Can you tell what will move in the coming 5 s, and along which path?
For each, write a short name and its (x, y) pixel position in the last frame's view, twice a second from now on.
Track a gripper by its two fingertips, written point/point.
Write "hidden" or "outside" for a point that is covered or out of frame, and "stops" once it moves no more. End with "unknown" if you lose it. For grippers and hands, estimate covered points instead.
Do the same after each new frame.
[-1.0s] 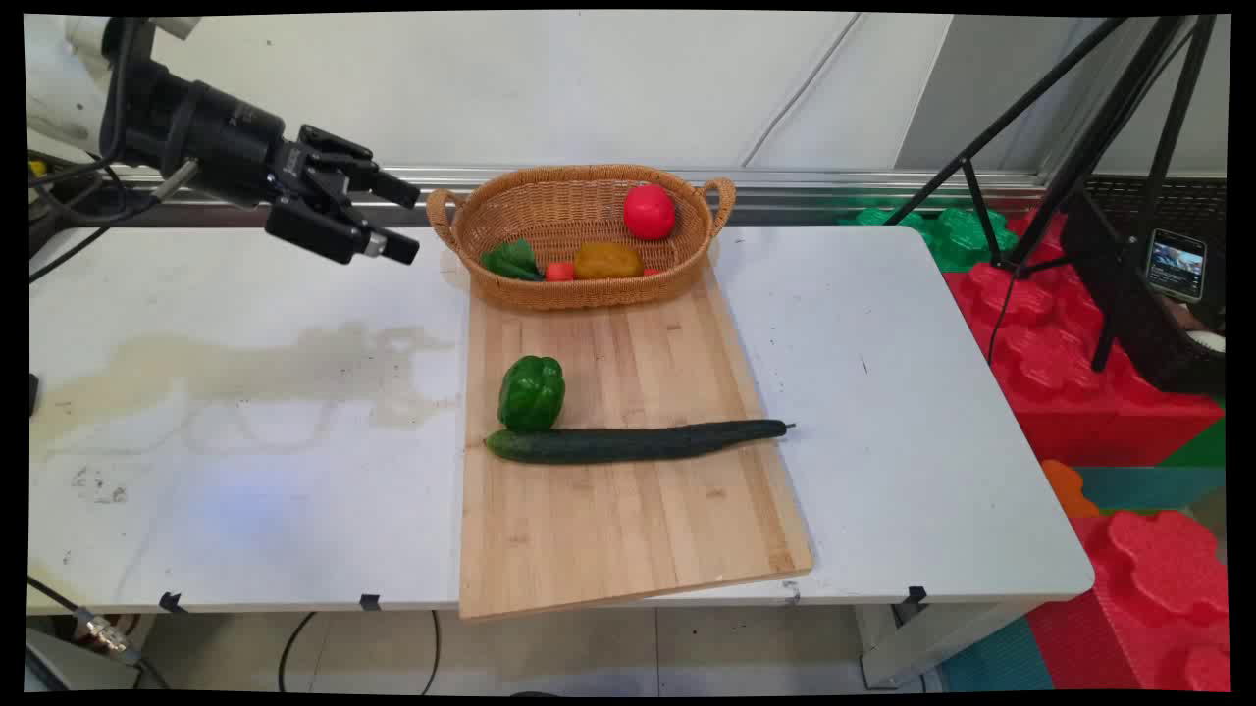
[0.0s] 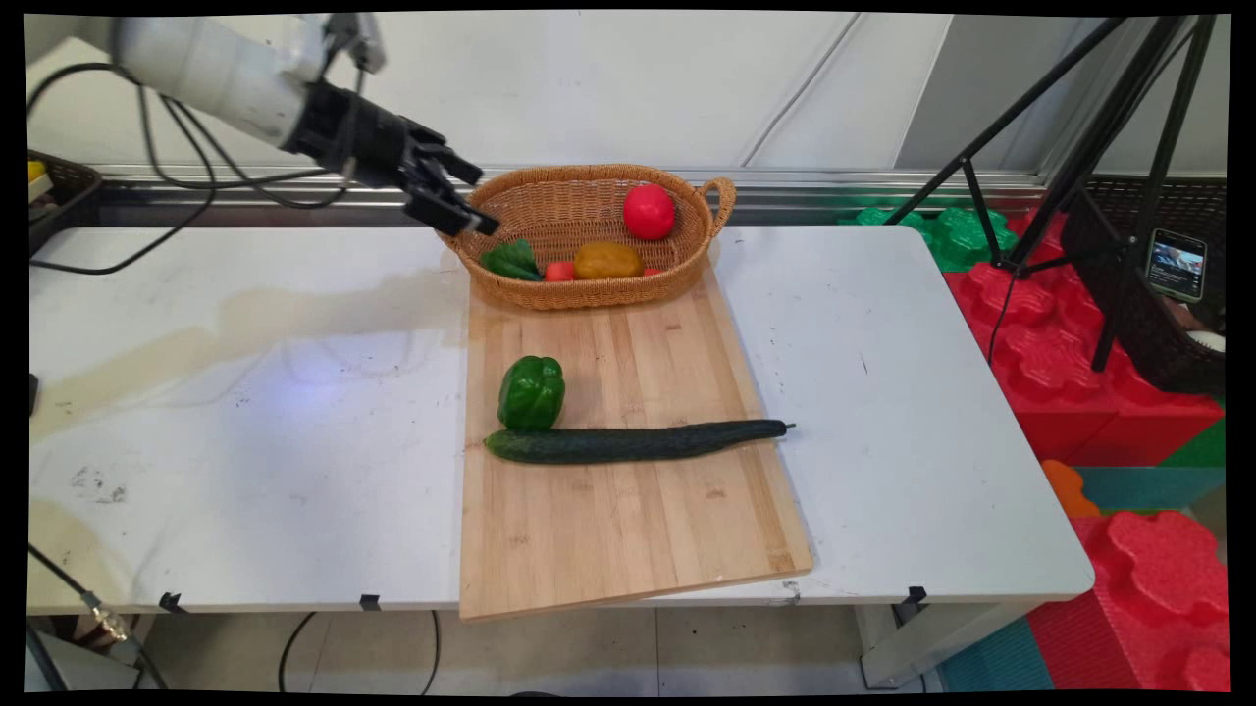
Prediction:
black robot gripper: (494, 227)/(479, 176) (557, 250)/(541, 199) (592, 260)/(578, 209) (605, 270)/(596, 219) (614, 275)/(605, 225) (621, 277)/(610, 228) (622, 278)/(613, 229) (622, 278)/(616, 231) stops

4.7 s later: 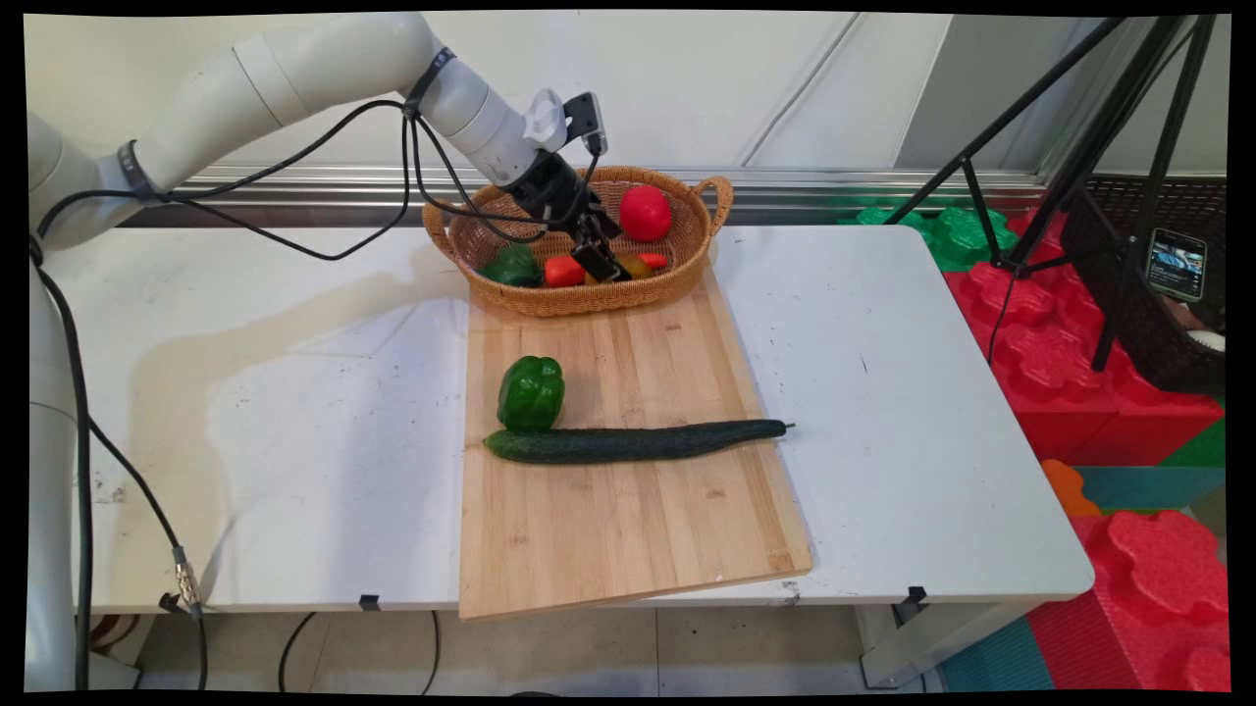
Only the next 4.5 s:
yellow-brown potato: (616, 273) (618, 267) (619, 254) (620, 241) (620, 236) (618, 254) (616, 272) (616, 308) (620, 379) (625, 451)
black robot gripper: (624, 277)/(620, 235) (624, 275)/(622, 237) (626, 262)/(621, 226) (628, 248)/(621, 213) (629, 242)/(620, 208) (623, 261)/(618, 223) (618, 280)/(617, 237) (616, 317)/(618, 272) (622, 391)/(623, 345) (628, 465)/(628, 419)

